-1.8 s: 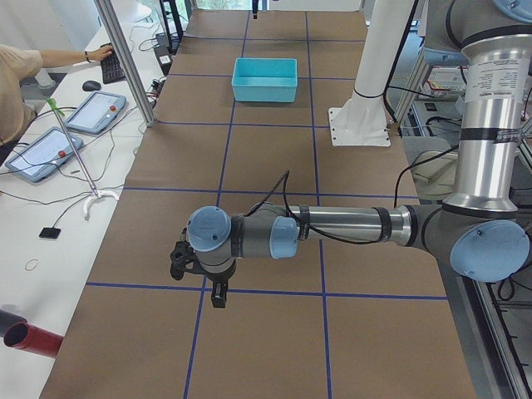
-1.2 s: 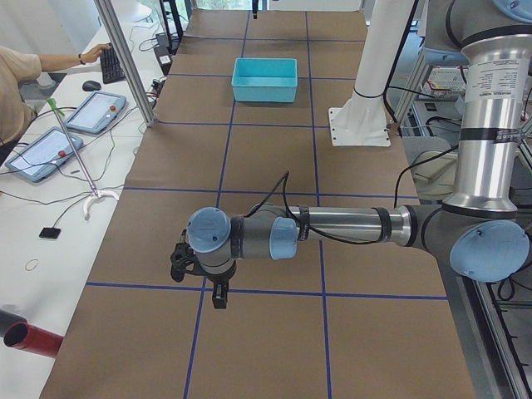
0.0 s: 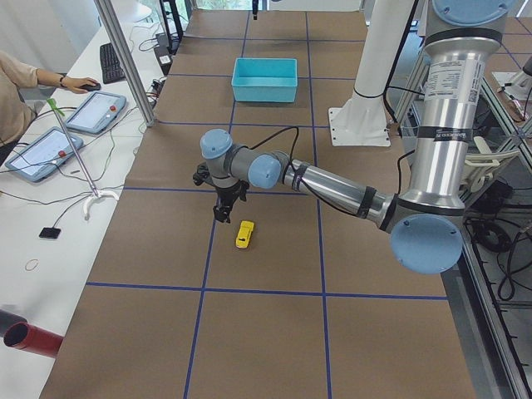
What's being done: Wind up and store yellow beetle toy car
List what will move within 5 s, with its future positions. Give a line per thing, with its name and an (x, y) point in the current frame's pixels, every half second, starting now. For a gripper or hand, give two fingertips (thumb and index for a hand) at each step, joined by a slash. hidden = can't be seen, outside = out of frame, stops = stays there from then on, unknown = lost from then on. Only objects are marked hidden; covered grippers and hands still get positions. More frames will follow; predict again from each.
yellow beetle toy car: (244, 234) (244, 234) (244, 234) (244, 234) (244, 234) (244, 233) (244, 231) (243, 224) (243, 207) (242, 190) (244, 185)
human hand: (90, 81)/(99, 84) (90, 81)/(99, 84) (90, 79)/(100, 82) (90, 75)/(101, 75) (90, 71)/(102, 68) (89, 68)/(101, 65) (89, 66)/(99, 61) (88, 65)/(98, 59) outside outside outside
robot's left gripper: (228, 221)/(243, 202) (234, 204)/(256, 197) (234, 203)/(257, 207) (238, 209)/(261, 214) (236, 220)/(258, 225) (235, 224)/(256, 229) (238, 228)/(254, 231) (238, 219)/(250, 222) (233, 194)/(244, 197) (237, 183)/(249, 185) (240, 184)/(252, 184)

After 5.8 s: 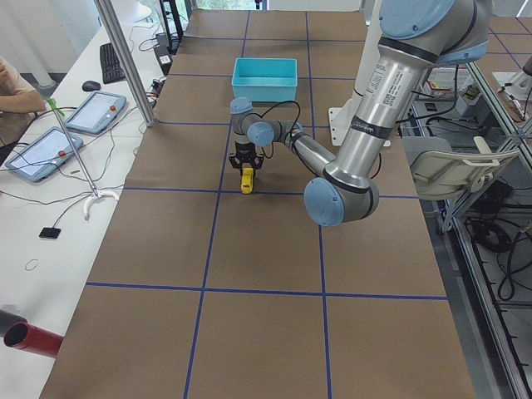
yellow beetle toy car: (247, 180) (248, 182) (249, 184) (250, 186) (251, 191) (252, 199) (254, 203) (254, 207) (255, 210) (255, 212) (255, 214)
robot's left gripper: (243, 176)/(254, 176) (243, 177)/(255, 177) (244, 178)/(255, 178) (246, 181)/(257, 182) (247, 187)/(258, 187) (248, 194)/(259, 195) (250, 199)/(261, 201) (250, 202)/(262, 204) (251, 204)/(262, 206) (251, 206)/(263, 208) (251, 208)/(262, 210)

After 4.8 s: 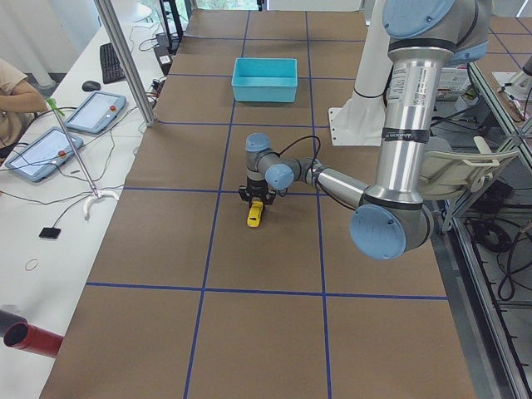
yellow beetle toy car: (255, 214) (255, 215) (253, 211) (248, 198) (246, 189) (245, 182) (244, 182) (243, 183) (243, 184) (244, 188) (245, 191)
robot's left gripper: (251, 208)/(263, 210) (250, 210)/(262, 212) (249, 209)/(261, 211) (243, 192)/(255, 192) (239, 177)/(251, 177) (241, 177)/(252, 178) (240, 177)/(251, 178) (240, 177)/(251, 178) (239, 179)/(251, 180) (241, 184)/(252, 185) (242, 188)/(253, 189)

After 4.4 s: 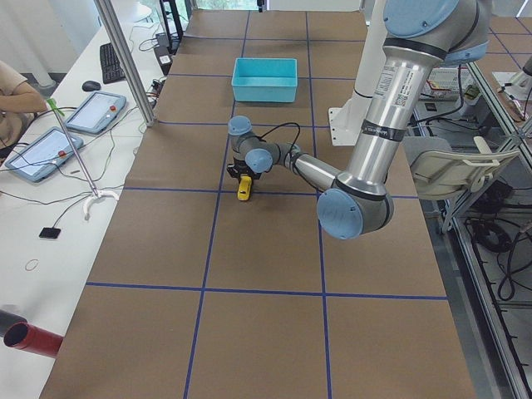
yellow beetle toy car: (244, 188) (245, 191) (245, 194) (245, 197) (245, 200) (245, 203) hidden hidden hidden hidden (278, 109)
robot's left gripper: (241, 184)/(252, 185) (242, 188)/(253, 189) (242, 189)/(253, 191) (242, 192)/(253, 194) (243, 195)/(254, 197) (243, 198)/(254, 199) (243, 201)/(254, 202) (242, 202)/(255, 204) (236, 201)/(257, 203) (233, 202)/(254, 205) (225, 212)/(247, 207)

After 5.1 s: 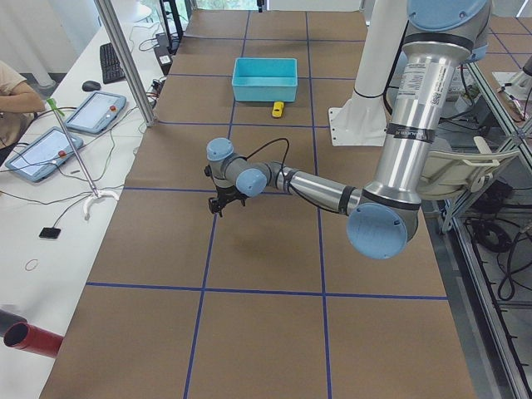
robot's left gripper: (222, 215)/(243, 206) (210, 231)/(225, 212) (201, 247)/(209, 221) (205, 272)/(215, 243) (210, 288)/(220, 258) (214, 293)/(223, 263) stops
robot's right gripper: (261, 15)/(262, 8) (255, 15)/(256, 8) (245, 15)/(245, 8) (255, 42)/(252, 34) (274, 66)/(261, 59) (278, 83)/(260, 79) (280, 98)/(263, 94) (285, 106)/(268, 103) (284, 111)/(267, 108) (283, 115)/(273, 113) (283, 108)/(274, 106)

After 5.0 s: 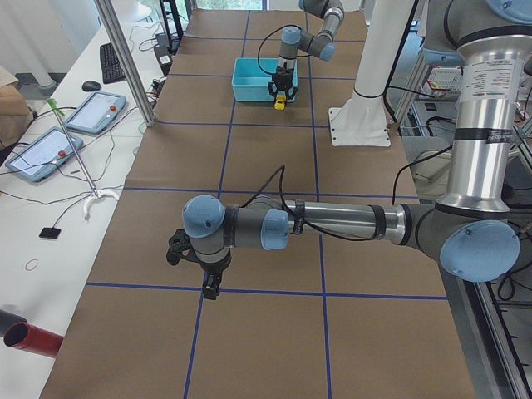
yellow beetle toy car: (280, 101) (273, 85) (265, 68) (265, 73) (267, 82) stops
robot's left gripper: (216, 293)/(225, 263) (215, 292)/(224, 262) (216, 294)/(225, 264) (217, 296)/(226, 266) (218, 299)/(227, 268) (219, 300)/(227, 269) (219, 301)/(227, 270) stops
robot's right gripper: (284, 108)/(274, 106) (265, 79)/(256, 77) (267, 71)/(257, 70) (269, 84)/(261, 84) (272, 88)/(261, 87) (269, 64)/(253, 62) (245, 26)/(233, 21) (242, 15)/(238, 9) (253, 16)/(252, 9) (257, 14)/(258, 7) (258, 11)/(260, 4)

